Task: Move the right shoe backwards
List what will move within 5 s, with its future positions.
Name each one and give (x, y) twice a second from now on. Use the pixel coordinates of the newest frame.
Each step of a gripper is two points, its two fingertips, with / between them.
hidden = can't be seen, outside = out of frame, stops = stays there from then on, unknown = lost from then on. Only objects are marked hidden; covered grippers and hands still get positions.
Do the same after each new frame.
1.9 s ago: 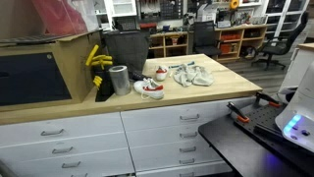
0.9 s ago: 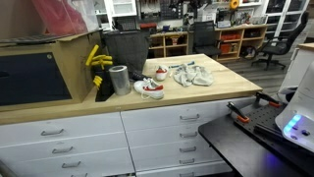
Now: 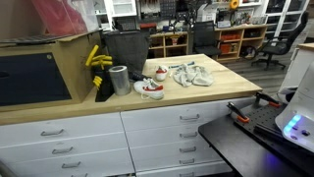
gripper: (190, 33)/(175, 34) (182, 42)/(169, 44) (174, 54)/(162, 56) (170, 63)/(158, 66) (168, 67)/(157, 69) (166, 64)/(155, 66) (169, 61)/(157, 64) (175, 66)/(163, 69) (175, 71)/(163, 74) (173, 72)/(164, 75) (168, 70)/(166, 70)

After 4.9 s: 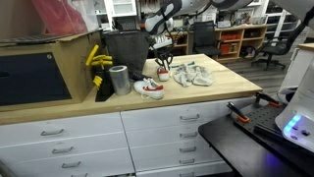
white and red sneaker: (163, 74) (163, 74) (163, 74) (163, 74) (164, 74) (162, 72) (161, 72) (169, 77) (182, 83) (178, 82) (172, 82)
gripper: (169, 70)/(166, 71) (168, 67)/(167, 67) (172, 67)/(164, 70) (175, 71)/(165, 74) (174, 74)/(170, 75) (170, 71)/(169, 71) (168, 69)/(167, 70) (180, 74)/(179, 75) (192, 78)/(191, 79) (189, 76)/(188, 77) (183, 79)/(182, 80)

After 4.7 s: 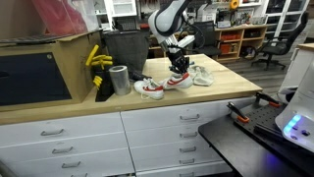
white and red sneaker: (177, 82) (169, 83) (162, 84) (155, 85) (152, 84) stops
gripper: (187, 77)/(186, 78) (180, 79)/(179, 80) (175, 82)/(174, 83) (168, 83)/(167, 84) (163, 82)/(162, 83) (166, 77)/(159, 81) (174, 62)/(161, 65) (173, 66)/(161, 68) (169, 74)/(158, 73) (166, 80)/(158, 79) (163, 82)/(159, 81)

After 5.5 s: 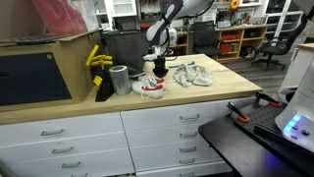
white and red sneaker: (148, 89) (144, 91) (140, 93) (136, 95) stops
gripper: (161, 83)/(161, 83) (167, 83)/(161, 83) (171, 85)/(160, 86) (165, 71)/(151, 74) (162, 63)/(148, 66) (173, 58)/(158, 63) (185, 64)/(174, 68) (177, 75)/(175, 75) (169, 81)/(169, 81) (165, 85)/(165, 85) (159, 83)/(159, 83)

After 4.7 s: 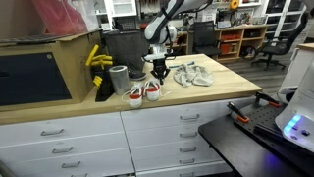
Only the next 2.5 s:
gripper: (162, 84)/(162, 84) (157, 83)/(157, 83) (147, 79)/(147, 79) (157, 54)/(155, 53) (187, 36)/(176, 38) (206, 25)/(190, 31)

